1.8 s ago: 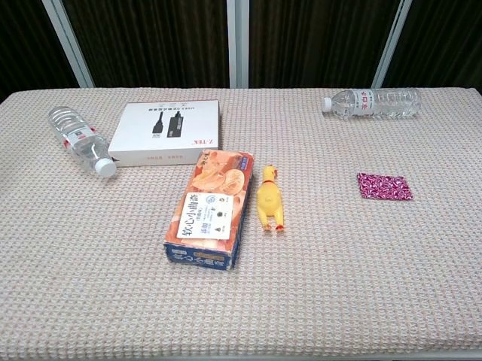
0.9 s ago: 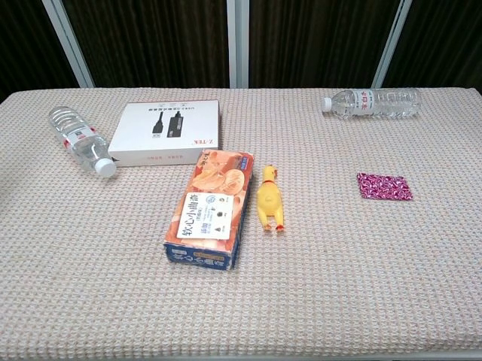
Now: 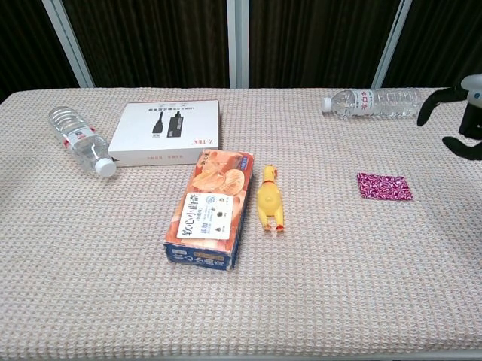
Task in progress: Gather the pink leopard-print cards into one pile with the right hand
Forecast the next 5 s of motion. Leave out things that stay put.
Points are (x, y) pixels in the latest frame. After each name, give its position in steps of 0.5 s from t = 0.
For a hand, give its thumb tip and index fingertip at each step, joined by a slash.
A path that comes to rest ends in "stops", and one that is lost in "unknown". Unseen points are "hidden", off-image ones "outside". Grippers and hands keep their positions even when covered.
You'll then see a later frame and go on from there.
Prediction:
pink leopard-print card: (384, 187) (384, 187) (384, 187) (384, 187) (384, 187) (384, 187) (389, 188) (403, 191) (417, 193) (424, 194) (424, 194)
right robot hand: (444, 140)/(419, 124) (428, 170)/(403, 168) (414, 177)/(390, 182) (407, 181)/(374, 170) (405, 186)/(374, 177) (402, 189)/(374, 183) (405, 193)/(377, 187) (423, 194)/(395, 191) (436, 189)/(409, 189) (430, 183)/(403, 183) (415, 189)/(389, 189)

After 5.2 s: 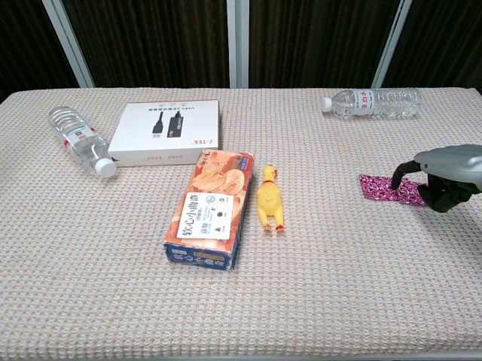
pink leopard-print card: (424, 194) (424, 194) (435, 196) (452, 202) stops
pink leopard-print card: (386, 188) (386, 188) (386, 188) (389, 186) (386, 187) (386, 187) (386, 187) (386, 187) (385, 192) (381, 201) (375, 212)
right robot hand: (419, 187)/(394, 189) (418, 187)/(393, 190) (428, 190)/(405, 196) (439, 190)/(417, 196) (436, 182)/(414, 188) (419, 183)/(398, 188) (411, 179)/(386, 176) (408, 184)/(382, 180) (407, 192)/(381, 189) (402, 202)/(375, 199) (396, 212)/(368, 209)

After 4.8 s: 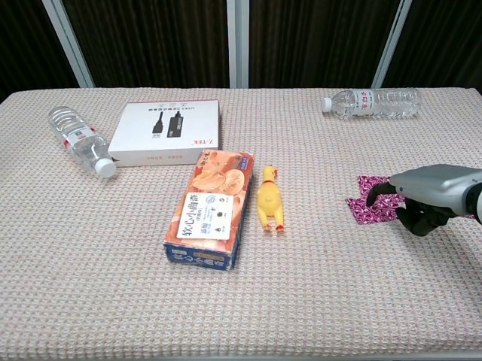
pink leopard-print card: (377, 208) (374, 217) (374, 217) (373, 219) (372, 222) stops
right robot hand: (397, 210)/(368, 205) (395, 215)/(368, 214) (400, 204)/(374, 203) (400, 209)/(375, 208) (402, 199)/(376, 198) (418, 187)/(399, 168) (415, 189)/(400, 158) (404, 195)/(391, 163) (397, 200)/(384, 168) (395, 203)/(383, 171) (394, 204)/(383, 173)

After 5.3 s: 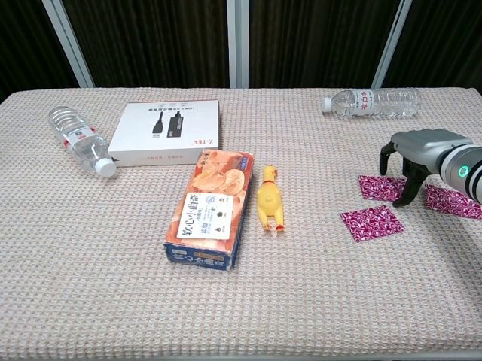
pink leopard-print card: (386, 188) (386, 189) (385, 191) (397, 175) (426, 179) (458, 194) (461, 198) (458, 197) (455, 200) stops
right robot hand: (394, 205)/(383, 174) (395, 205)/(385, 177) (395, 207)/(385, 178) (407, 191)/(398, 161) (436, 197)/(428, 165) (468, 213)/(462, 181) (471, 216)/(465, 185) (467, 215)/(462, 185) (466, 216)/(460, 183) (456, 211)/(446, 176) (442, 212)/(423, 176)

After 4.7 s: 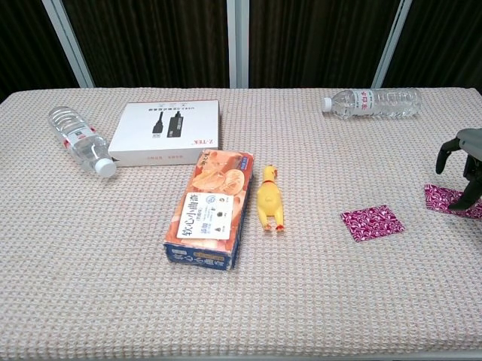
pink leopard-print card: (372, 223) (372, 223) (372, 223) (372, 223) (372, 223) (372, 223) (372, 223) (372, 224) (380, 211) (410, 194) (457, 188)
right robot hand: (449, 208)/(438, 172) (438, 214)/(413, 179) (409, 226)/(380, 190) (398, 232)/(369, 197) (390, 237)/(360, 203) (388, 239)/(360, 205) (388, 240)/(362, 207) (388, 241)/(364, 209) (394, 226)/(372, 195) (423, 209)/(406, 177) (467, 204)/(457, 173)

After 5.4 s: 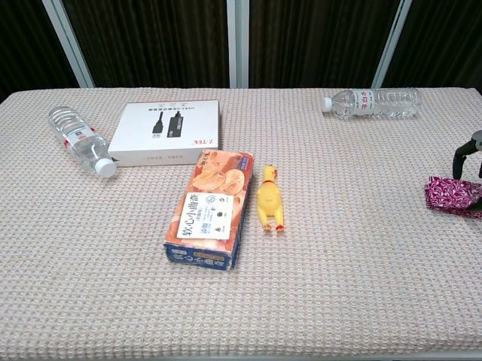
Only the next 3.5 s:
right robot hand: (467, 210)/(457, 179) (469, 213)/(459, 183) (468, 216)/(459, 186) (464, 217)/(454, 187) (467, 213)/(459, 183) (467, 213)/(460, 183) (462, 210)/(454, 178) (461, 193)/(452, 159)

